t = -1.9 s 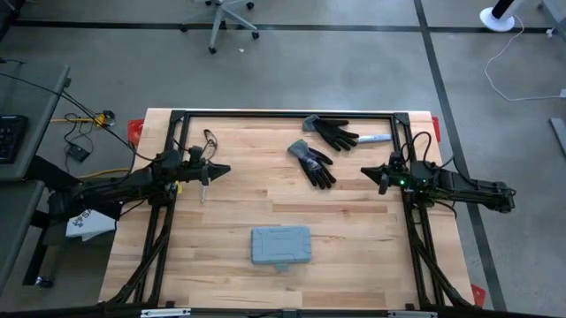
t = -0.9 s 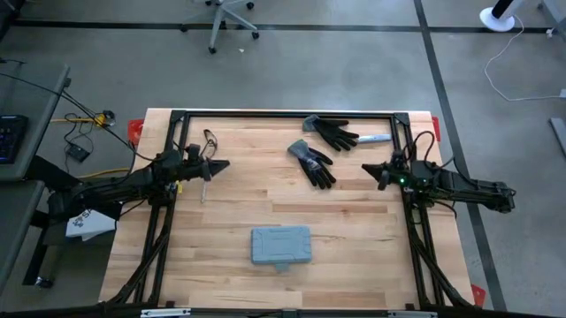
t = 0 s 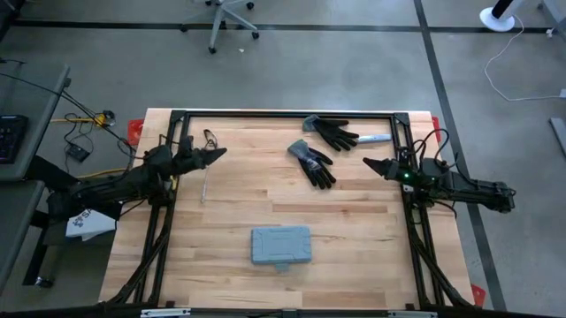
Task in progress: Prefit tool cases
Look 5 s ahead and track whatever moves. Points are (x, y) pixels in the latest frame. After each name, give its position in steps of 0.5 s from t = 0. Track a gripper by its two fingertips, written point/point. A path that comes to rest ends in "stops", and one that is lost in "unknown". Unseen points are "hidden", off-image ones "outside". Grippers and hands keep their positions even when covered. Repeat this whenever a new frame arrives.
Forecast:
robot's left gripper: (227, 150)/(227, 150) (228, 150)/(228, 150) (227, 155)/(228, 155) (218, 168)/(218, 168) (216, 188)/(216, 188) (203, 193)/(203, 193) (206, 194)/(206, 194) (206, 188)/(206, 188) (218, 184)/(218, 184) (238, 177)/(238, 177) (248, 170)/(248, 170)
robot's right gripper: (363, 159)/(363, 159) (363, 159)/(363, 159) (363, 159)/(363, 159) (363, 161)/(363, 161) (362, 166)/(362, 166) (362, 167)/(362, 167) (362, 168)/(362, 168) stops

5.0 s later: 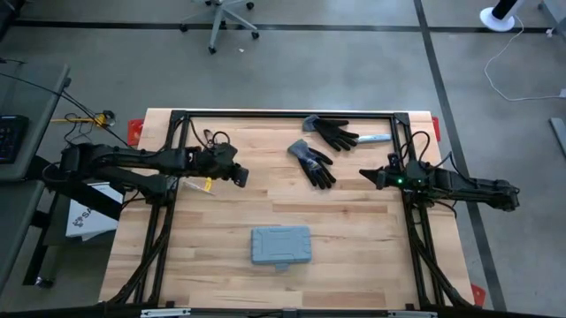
robot's left gripper: (248, 170)/(248, 170) (249, 171)/(249, 171) (251, 169)/(251, 169) (252, 168)/(252, 168) (253, 169)/(253, 169) (245, 183)/(245, 183) (212, 186)/(212, 186) (203, 180)/(203, 180) (197, 185)/(197, 185) stops

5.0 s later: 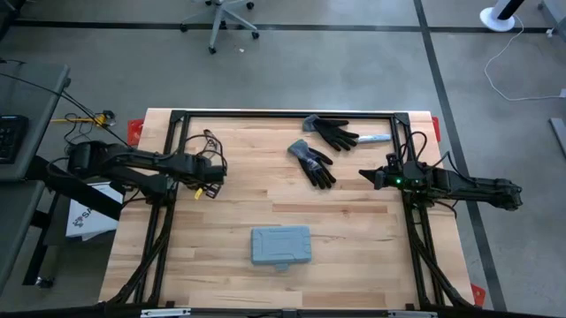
thin white pen-like tool: (198, 188) (198, 188) (198, 188) (198, 192) (198, 195) (198, 198) stops
robot's left gripper: (199, 182)/(199, 182) (198, 183)/(198, 183) (197, 184)/(197, 184) (198, 191)/(198, 191) (197, 197)/(197, 197) (197, 198)/(197, 198) (197, 198)/(197, 198) (198, 199)/(198, 199) (197, 203)/(197, 203) stops

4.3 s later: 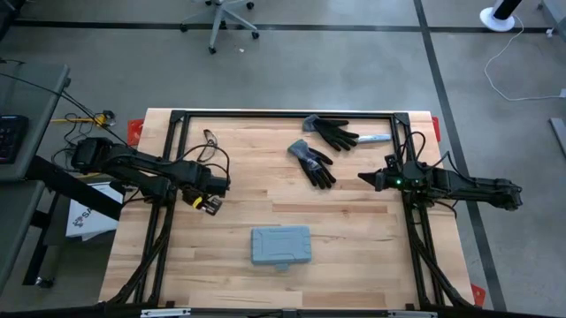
robot's left gripper: (197, 205)/(197, 205) (197, 205)/(197, 205) (200, 206)/(200, 206) (205, 204)/(205, 204) (210, 203)/(210, 203) (220, 202)/(220, 202) (225, 202)/(225, 202) (219, 225)/(219, 225) (226, 206)/(226, 206) (204, 202)/(204, 202) (198, 202)/(198, 202)

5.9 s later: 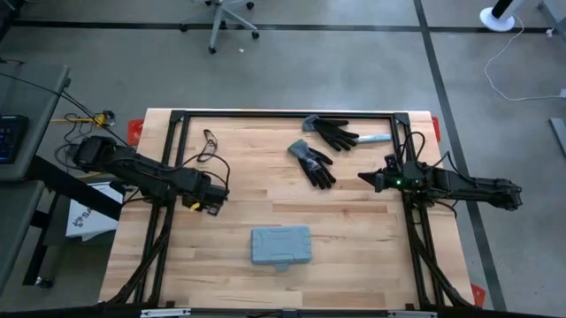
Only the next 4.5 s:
thin white pen-like tool: (196, 201) (196, 201) hidden hidden (185, 207) (185, 207) (185, 207) hidden hidden hidden
robot's left gripper: (197, 206)/(197, 206) (197, 202)/(197, 202) (198, 210)/(198, 210) (199, 214)/(199, 214) (198, 215)/(198, 215) (238, 220)/(238, 220) (245, 225)/(245, 225) (244, 238)/(244, 238) (237, 242)/(237, 242) (244, 260)/(244, 260)
robot's right gripper: (358, 175)/(358, 175) (358, 174)/(358, 174) (358, 175)/(358, 175) (358, 175)/(358, 175) (358, 175)/(358, 175) (358, 178)/(358, 178) (355, 203)/(355, 203) (349, 209)/(349, 209) (329, 234)/(329, 234) (320, 249)/(320, 249)

